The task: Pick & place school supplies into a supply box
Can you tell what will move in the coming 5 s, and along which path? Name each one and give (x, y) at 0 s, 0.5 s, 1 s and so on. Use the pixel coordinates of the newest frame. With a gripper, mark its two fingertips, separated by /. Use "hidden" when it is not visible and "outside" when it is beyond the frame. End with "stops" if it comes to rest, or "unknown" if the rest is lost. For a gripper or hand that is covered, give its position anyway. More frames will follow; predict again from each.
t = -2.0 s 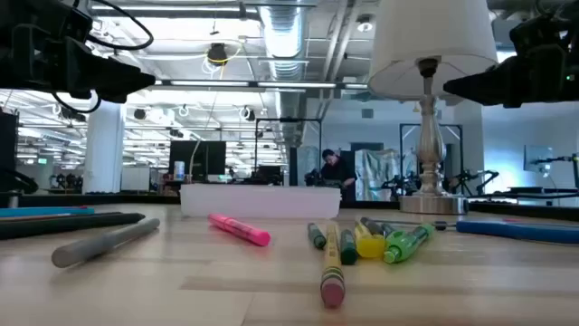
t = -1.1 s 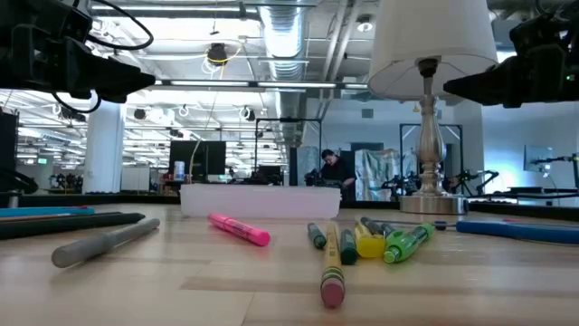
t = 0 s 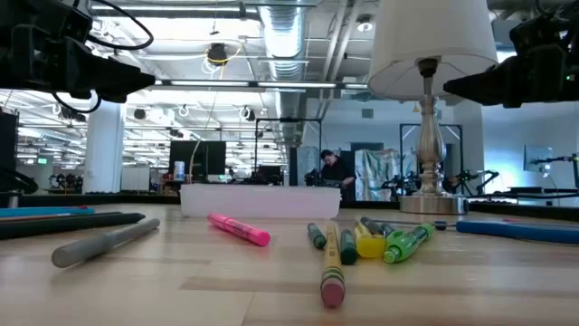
robot's left gripper: (153, 81)/(139, 74) (153, 84)/(138, 70) (152, 85)/(139, 68) (141, 66)/(116, 49) (153, 73)/(138, 56) (138, 17)/(114, 3) outside outside (182, 49)/(163, 45) (106, 74)/(70, 65) (30, 152)/outside
robot's right gripper: (447, 86)/(444, 88) (447, 86)/(444, 87) (451, 78)/(447, 84) (453, 82)/(448, 89) (455, 57)/(449, 66) (459, 9)/(451, 19) outside (384, 33)/(382, 36) (399, 33)/(397, 36) (387, 76)/(383, 75) (369, 71)/(369, 67)

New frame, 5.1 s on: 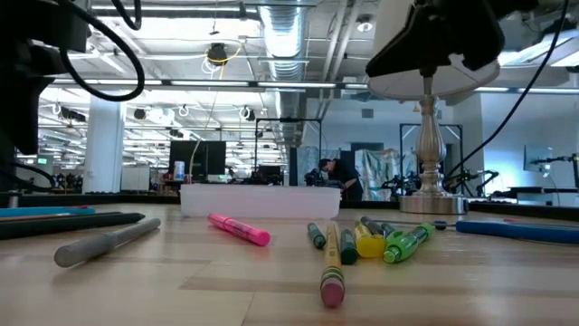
teal marker: (42, 212) (42, 212) (42, 212) (42, 212) (43, 212) (43, 212) (42, 211) (43, 211) (47, 212) (75, 206) (137, 165)
robot's left gripper: (28, 153)/outside (41, 153)/(22, 164) (20, 177)/outside (27, 180)/(12, 188) (17, 217)/(0, 227) (21, 191)/(5, 199) (23, 219)/(6, 225) (2, 223)/outside (24, 225)/(14, 227) (78, 209)/(71, 211) (146, 162)/(142, 163)
robot's right gripper: (369, 72)/(369, 69) (381, 62)/(379, 59) (375, 69)/(374, 66) (374, 70)/(373, 67) (374, 70)/(373, 67) (374, 70)/(373, 67) (374, 70)/(373, 67) (374, 70)/(373, 67) (370, 74)/(370, 71) (363, 94)/(363, 91) (365, 96)/(365, 92)

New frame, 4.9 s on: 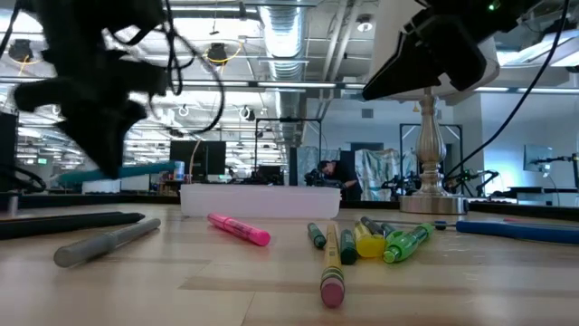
teal marker: (114, 173) (227, 135) (243, 161) (246, 192) (248, 210) stops
blue-handled screwdriver: (499, 230) (499, 230) (499, 230) (499, 230) (499, 230) (499, 230) (500, 230) (503, 231) (503, 231) (503, 230) (463, 186)
robot's left gripper: (123, 176)/(118, 177) (233, 139)/(233, 139) (248, 163)/(248, 163) (250, 159)/(249, 159) (219, 141)/(209, 140) (165, 107)/(149, 106) (137, 78)/(117, 74) stops
robot's right gripper: (365, 96)/(365, 92) (365, 97)/(365, 93) (366, 109)/(367, 105) (385, 135)/(383, 131) (501, 171)/(494, 171) (517, 175)/(514, 177) (541, 206)/(536, 206) (556, 243)/(548, 237) (554, 245)/(551, 241) (540, 235)/(537, 232) (492, 192)/(492, 189)

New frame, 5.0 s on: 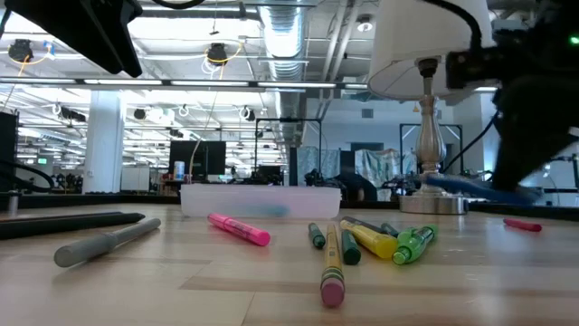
blue-handled screwdriver: (463, 186) (344, 149) (288, 147) (277, 167) (274, 188) (270, 208) stops
robot's left gripper: (138, 74)/(119, 71) (141, 75)/(124, 75) (141, 76)/(126, 79) (142, 76)/(128, 80) (139, 78)/(126, 82) (67, 114)/(46, 113) outside outside outside outside outside
robot's right gripper: (492, 192)/(492, 189) (343, 143)/(345, 142) (309, 166)/(311, 166) (304, 171)/(306, 171) (298, 167)/(304, 167) (310, 144)/(312, 144) (348, 92)/(349, 91) (361, 83)/(362, 81) stops

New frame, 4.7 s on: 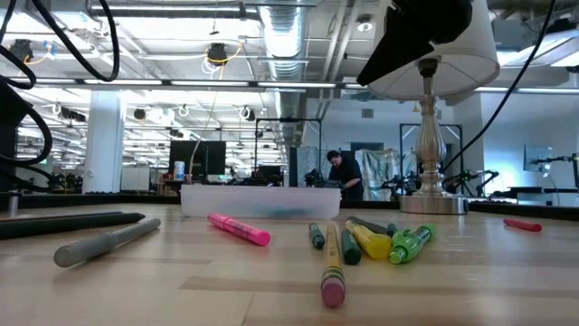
robot's left gripper: outside outside outside outside outside (7, 225)/outside (7, 223)/outside outside outside outside outside

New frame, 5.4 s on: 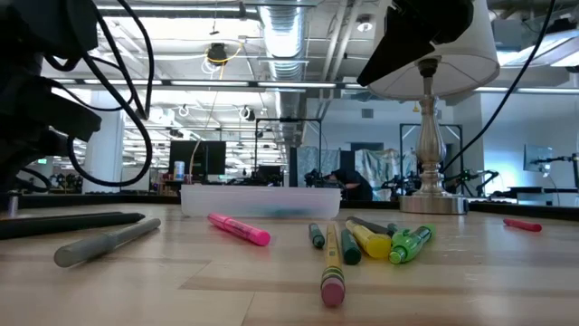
dark pink pen: hidden (40, 197) (132, 181) (224, 165) (235, 186) hidden hidden hidden hidden hidden hidden
red pen: (523, 225) (523, 225) (523, 225) (523, 225) (523, 225) (523, 225) (523, 225) (523, 224) (532, 224) stops
robot's left gripper: outside (78, 193)/(75, 194) (214, 132)/(213, 132) (246, 154)/(246, 155) (259, 162)/(258, 163) (250, 144)/(245, 146) (199, 128)/(188, 134) (186, 107)/(172, 116) (186, 107)/(172, 116) (185, 109)/(170, 117) (162, 120)/(145, 129)
robot's right gripper: (361, 83)/(362, 82) (361, 83)/(362, 82) (361, 84)/(362, 82) (363, 89)/(364, 86) (368, 98)/(369, 97) (429, 134)/(430, 132) (495, 188)/(506, 184) (517, 216)/(531, 213) (516, 231)/(531, 229) (530, 235)/(534, 234) (521, 229)/(522, 228)

